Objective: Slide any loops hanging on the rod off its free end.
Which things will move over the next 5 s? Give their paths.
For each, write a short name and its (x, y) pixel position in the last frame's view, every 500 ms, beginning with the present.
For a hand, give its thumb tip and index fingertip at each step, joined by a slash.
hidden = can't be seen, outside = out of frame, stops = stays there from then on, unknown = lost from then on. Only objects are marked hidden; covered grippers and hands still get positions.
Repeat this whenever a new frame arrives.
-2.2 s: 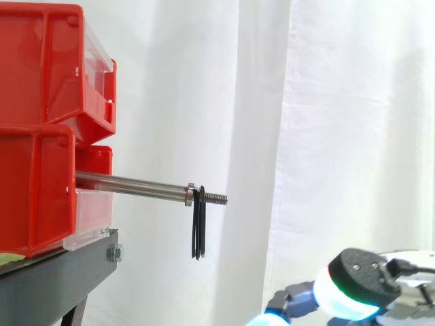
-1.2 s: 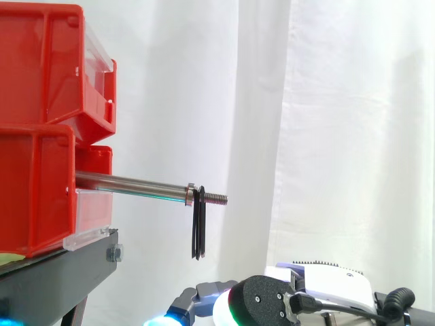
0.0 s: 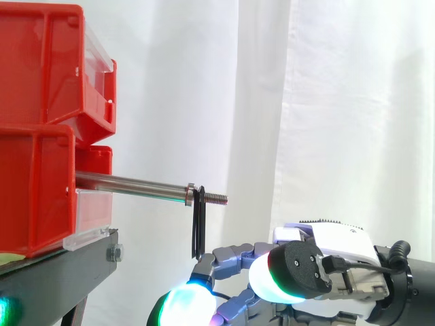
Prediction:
black rubber band: (196, 223) (196, 223) (196, 223) (196, 223) (202, 220) (208, 217) (210, 214) (219, 202) (257, 186) (277, 177) (269, 196)
black rubber band: (201, 222) (201, 222) (201, 222) (201, 222) (207, 219) (212, 217) (214, 213) (224, 200) (262, 185) (283, 173) (281, 177)
five-fingered robot hand: (253, 281)/(203, 310) (243, 263)/(196, 293) (234, 245)/(189, 276) (224, 227)/(182, 258) (222, 226)/(201, 253) (219, 226)/(220, 248) (217, 221)/(226, 243) (234, 202)/(244, 226) (273, 182)/(284, 205) (294, 183)/(300, 201) (292, 186)/(296, 196)

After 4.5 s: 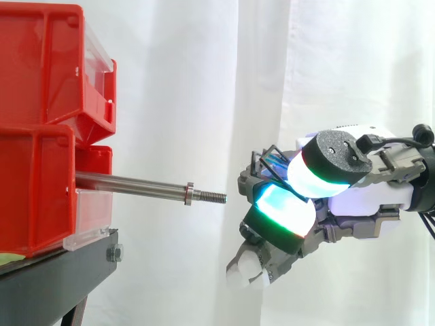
black rubber band: (277, 177) (269, 196) (283, 190) (277, 190) (263, 197) (253, 206) (245, 213) hidden hidden hidden hidden
black rubber band: (283, 173) (281, 177) (294, 183) (288, 186) (284, 189) (290, 195) (297, 199) (309, 198) (312, 201) (330, 192) (349, 181)
five-fingered robot hand: (294, 183)/(300, 201) (292, 186)/(296, 196) (299, 198)/(293, 193) (293, 191)/(290, 192) (291, 187)/(289, 192) (298, 193)/(289, 191) (302, 197)/(289, 191) (295, 190)/(286, 192) (298, 193)/(290, 196) (315, 185)/(306, 189) (336, 175)/(326, 179)

